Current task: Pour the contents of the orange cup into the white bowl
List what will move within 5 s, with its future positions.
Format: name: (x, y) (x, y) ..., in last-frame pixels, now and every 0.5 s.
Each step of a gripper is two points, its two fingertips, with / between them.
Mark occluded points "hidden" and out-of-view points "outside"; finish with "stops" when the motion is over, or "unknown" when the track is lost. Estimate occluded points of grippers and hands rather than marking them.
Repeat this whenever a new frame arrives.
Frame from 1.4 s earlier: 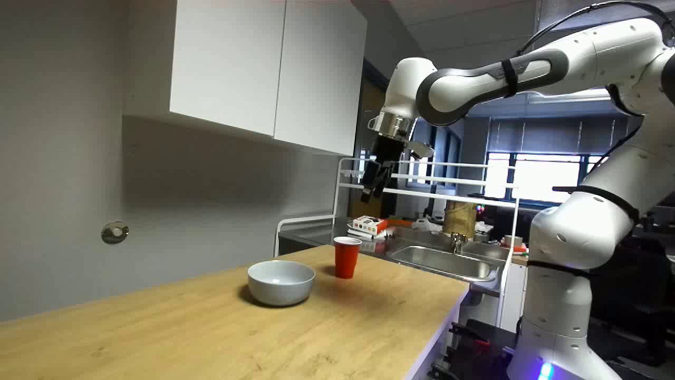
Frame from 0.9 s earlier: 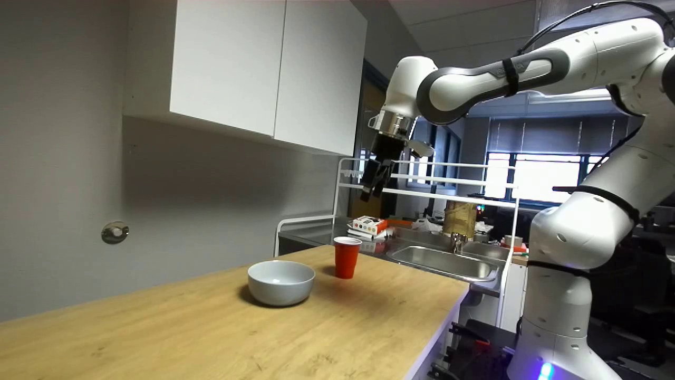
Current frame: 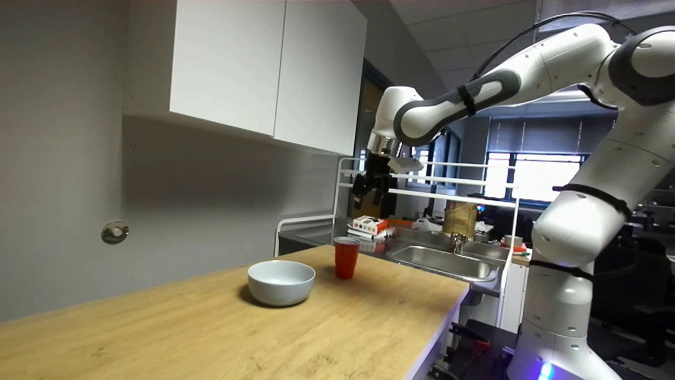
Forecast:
orange cup: (346, 258) (346, 258) (346, 258) (343, 259) (338, 258) (337, 252) (342, 223) (337, 193) (319, 196) (306, 215) (303, 215)
gripper: (374, 204)/(357, 208) (374, 220)/(355, 221) (371, 236)/(350, 237) (362, 254)/(341, 254) (349, 264)/(339, 264) (346, 257)/(345, 257) (357, 227)/(356, 228) (348, 186)/(346, 187) (329, 190)/(328, 191) (315, 211)/(314, 212) (311, 215)/(311, 217)

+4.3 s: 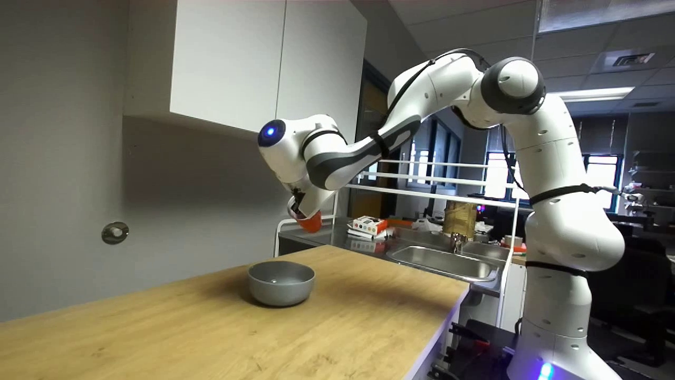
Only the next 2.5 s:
orange cup: (307, 214) (304, 215) (300, 216) (297, 216) (298, 209) (298, 202)
gripper: (318, 207)/(317, 207) (313, 214)/(312, 215) (308, 218)/(308, 219) (305, 209)/(304, 210) (305, 201)/(305, 202) (305, 196)/(304, 197)

